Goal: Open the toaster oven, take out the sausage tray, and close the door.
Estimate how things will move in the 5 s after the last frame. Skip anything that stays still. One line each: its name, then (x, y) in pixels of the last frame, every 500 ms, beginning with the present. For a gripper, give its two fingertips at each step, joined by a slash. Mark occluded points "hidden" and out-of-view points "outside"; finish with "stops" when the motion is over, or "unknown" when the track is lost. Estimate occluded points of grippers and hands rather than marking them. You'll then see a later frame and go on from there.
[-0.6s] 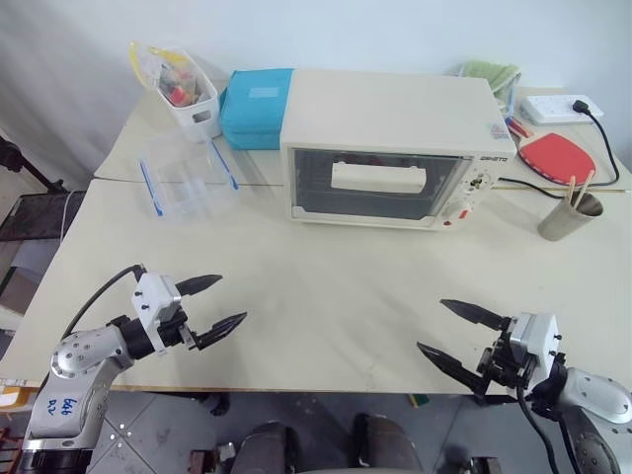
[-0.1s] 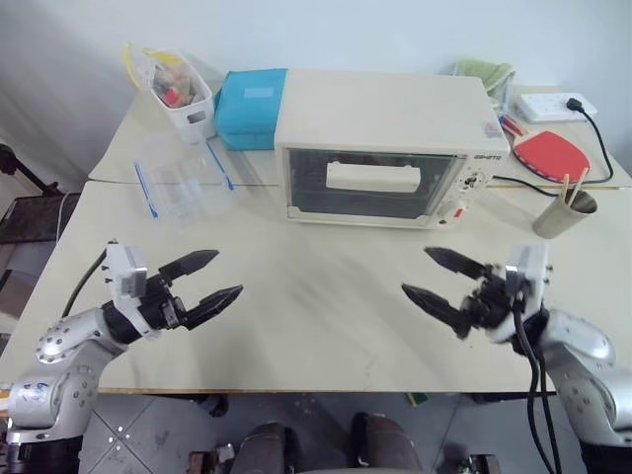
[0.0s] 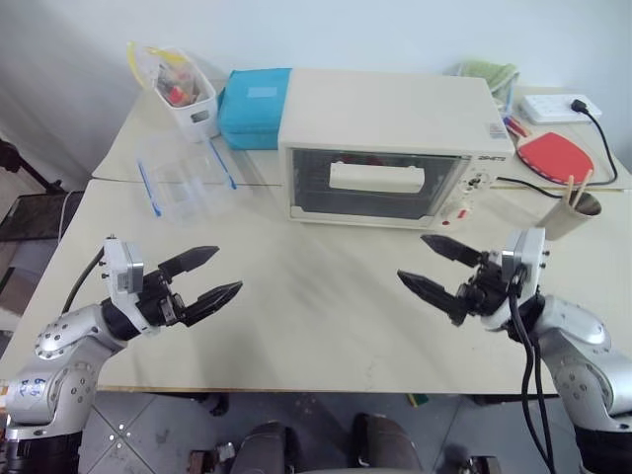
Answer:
glass oven door with white handle: (373, 188) (372, 203) (371, 218) (371, 231) (374, 257) (362, 258) (360, 257) (354, 259) (357, 258) (363, 256) (366, 256)
ribbed metal tray: (364, 173) (363, 173) (362, 173) (366, 173) (377, 175) (364, 173) (363, 172) (357, 172) (359, 177) (367, 202) (377, 247)
thin red sausage: (340, 168) (339, 168) (338, 168) (341, 168) (353, 169) (340, 168) (339, 167) (334, 167) (337, 171) (346, 194) (353, 238)
thick red sausage: (385, 172) (384, 172) (383, 172) (386, 172) (398, 174) (384, 172) (382, 171) (377, 171) (382, 176) (391, 201) (395, 240)
left gripper: (219, 248)/(243, 282) (234, 231)/(258, 264) (253, 212)/(275, 240) (302, 193)/(305, 196) (319, 240)/(321, 243) (300, 252)/(309, 262) (256, 237)/(281, 260) (260, 214)/(288, 238) (294, 171)/(318, 195) (297, 172)/(319, 194) (277, 213)/(296, 230)
right gripper: (421, 237)/(397, 272) (410, 239)/(387, 277) (400, 241)/(378, 283) (407, 258)/(383, 302) (450, 299)/(421, 339) (457, 228)/(419, 270) (372, 175)/(352, 207) (352, 166)/(353, 174) (344, 184)/(346, 191) (352, 214)/(354, 221) (361, 261)/(364, 270)

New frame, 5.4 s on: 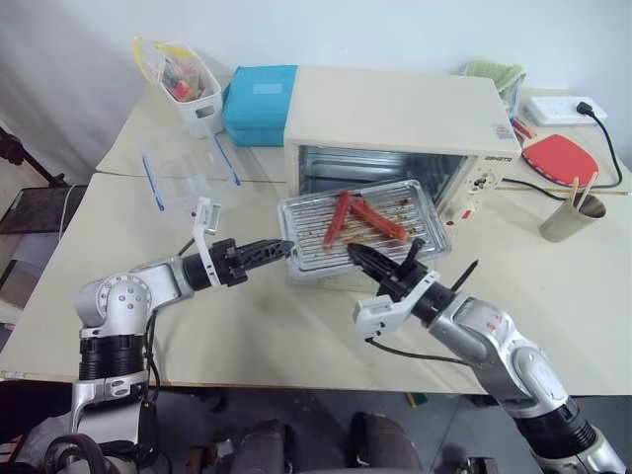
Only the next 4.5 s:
glass oven door with white handle: (366, 256) (366, 256) (366, 256) (367, 258) (367, 259) (363, 259) (376, 220) (385, 193) (392, 189) (397, 190)
ribbed metal tray: (363, 229) (346, 237) (348, 237) (319, 233) (255, 266) (208, 270) (200, 271) (254, 283) (316, 293) (364, 304)
thin red sausage: (337, 219) (315, 234) (316, 238) (274, 259) (214, 300) (181, 314) (180, 316) (219, 320) (272, 314) (323, 307)
thick red sausage: (379, 219) (351, 240) (351, 242) (309, 266) (250, 301) (220, 302) (215, 300) (256, 318) (304, 324) (347, 323)
left gripper: (292, 243)/(291, 250) (287, 246)/(285, 253) (288, 250)/(284, 259) (266, 255)/(263, 263) (208, 295)/(206, 302) (170, 311)/(172, 318) (167, 315)/(169, 321) (211, 313)/(209, 321) (264, 304)/(261, 311) (311, 293)/(308, 300)
right gripper: (348, 246)/(352, 256) (334, 255)/(338, 263) (334, 258)/(338, 266) (355, 250)/(348, 287) (423, 272)/(421, 283) (434, 291)/(434, 294) (445, 243)/(445, 247) (457, 236)/(449, 253) (479, 272)/(462, 309) (500, 305)/(477, 353)

